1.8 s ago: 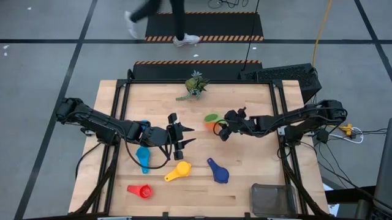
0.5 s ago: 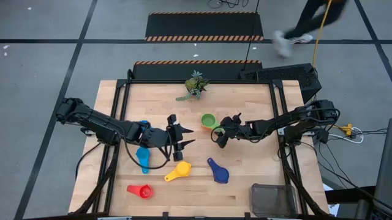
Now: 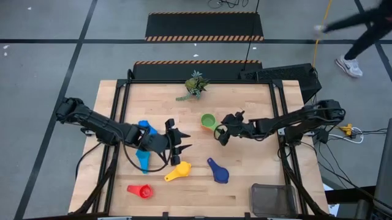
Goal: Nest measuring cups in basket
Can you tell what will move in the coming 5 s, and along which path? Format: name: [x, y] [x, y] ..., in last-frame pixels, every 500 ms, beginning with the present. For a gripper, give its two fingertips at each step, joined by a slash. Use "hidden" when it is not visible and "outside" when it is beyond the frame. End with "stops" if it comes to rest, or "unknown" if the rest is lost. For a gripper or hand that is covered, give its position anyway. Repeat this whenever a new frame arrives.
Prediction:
robot's left gripper: [190, 137]/[191, 145] [184, 150]/[185, 158] [185, 156]/[185, 164] [194, 159]/[193, 167] [204, 161]/[201, 168] [210, 160]/[206, 166] [211, 158]/[206, 162] [211, 155]/[206, 157] [211, 157]/[205, 157] [213, 162]/[208, 161] [210, 161]/[209, 160]
robot's right gripper: [216, 129]/[220, 123] [218, 138]/[221, 130] [220, 147]/[222, 138] [221, 153]/[224, 144] [221, 156]/[223, 146] [224, 155]/[225, 145] [228, 145]/[231, 135] [231, 140]/[233, 130] stops

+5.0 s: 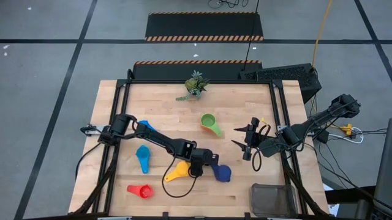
dark blue measuring cup: [221, 171] [224, 172] [226, 161] [218, 143] [209, 125] [208, 115] [217, 115] [220, 112] [221, 111] [222, 113] [220, 120]
robot's left gripper: [210, 161]/[209, 160] [212, 161]/[212, 161] [211, 154]/[211, 154] [199, 140]/[199, 140] [199, 134]/[199, 134] [206, 134]/[206, 134] [218, 134]/[218, 134] [220, 129]/[220, 130] [220, 128]/[221, 129] [216, 126]/[221, 137] [205, 127]/[211, 141]
robot's right gripper: [232, 140]/[234, 130] [232, 138]/[235, 128] [234, 126]/[240, 117] [236, 122]/[243, 113] [230, 123]/[236, 114] [221, 135]/[221, 125] [222, 131]/[221, 123] [224, 132]/[222, 125] [222, 125]/[222, 125] [224, 128]/[224, 128] [226, 134]/[226, 134]

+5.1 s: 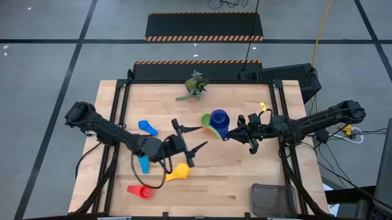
dark blue measuring cup: [220, 122] [217, 134] [216, 149] [218, 160] [221, 166] stops
robot's left gripper: [202, 127]/[207, 141] [197, 133]/[200, 146] [195, 137]/[197, 148] [194, 141]/[194, 151] [202, 155]/[199, 161] [207, 164]/[204, 165] [209, 164]/[206, 164] [209, 165]/[205, 165] [207, 165]/[205, 165] [208, 167]/[206, 166] [210, 167]/[209, 166]
robot's right gripper: [226, 136]/[226, 136] [225, 148]/[225, 148] [225, 157]/[225, 157] [229, 168]/[229, 168] [232, 169]/[232, 169] [236, 170]/[236, 170] [233, 173]/[233, 173] [229, 169]/[229, 169] stops

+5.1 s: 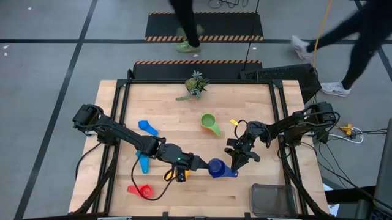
dark blue measuring cup: [221, 169] [220, 168] [220, 165] [219, 160] [217, 156] [205, 139] [200, 127] [202, 125] [205, 131] [208, 136] [207, 143]
robot's left gripper: [210, 167]/[209, 166] [209, 166]/[209, 166] [210, 164]/[210, 164] [211, 165]/[211, 165] [210, 162]/[210, 162] [196, 144]/[196, 144] [192, 126]/[192, 126] [192, 120]/[192, 120] [193, 121]/[193, 121] [194, 137]/[194, 137] [192, 143]/[192, 143]
robot's right gripper: [230, 170]/[230, 170] [229, 169]/[228, 169] [228, 166]/[223, 164] [228, 152]/[219, 147] [225, 141]/[218, 131] [228, 129]/[226, 117] [225, 131]/[226, 118] [231, 125]/[237, 113] [233, 127]/[241, 116] [227, 138]/[234, 125] [227, 142]/[230, 133]

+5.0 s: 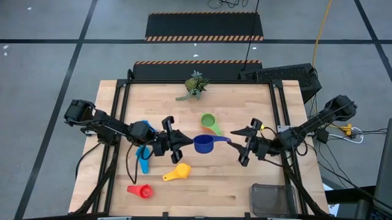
dark blue measuring cup: [207, 143] [208, 143] [208, 143] [208, 140] [211, 131] [209, 130] [211, 124] [210, 120] stops
robot's left gripper: [192, 143]/[192, 143] [194, 143]/[194, 143] [194, 144]/[194, 144] [195, 136]/[196, 141] [182, 114]/[188, 125] [181, 123]/[184, 129] [181, 128]/[184, 134] [181, 126]/[183, 132] stops
robot's right gripper: [227, 142]/[230, 133] [226, 140]/[227, 137] [225, 139]/[226, 138] [226, 136]/[226, 136] [230, 130]/[230, 130] [225, 130]/[225, 130] [226, 125]/[226, 125] [220, 123]/[220, 123] [220, 122]/[220, 122] stops

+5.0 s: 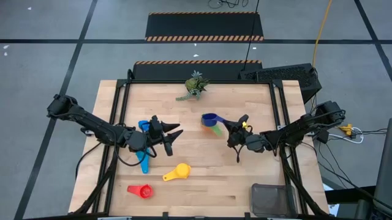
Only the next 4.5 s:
robot's right gripper: [223, 121]/[223, 121] [222, 120]/[222, 120] [220, 122]/[220, 122] [220, 123]/[220, 123] [219, 126]/[220, 123] [217, 130]/[218, 126] [215, 135]/[216, 130] [222, 120]/[225, 115] [224, 124]/[226, 119] [220, 128]/[221, 124]

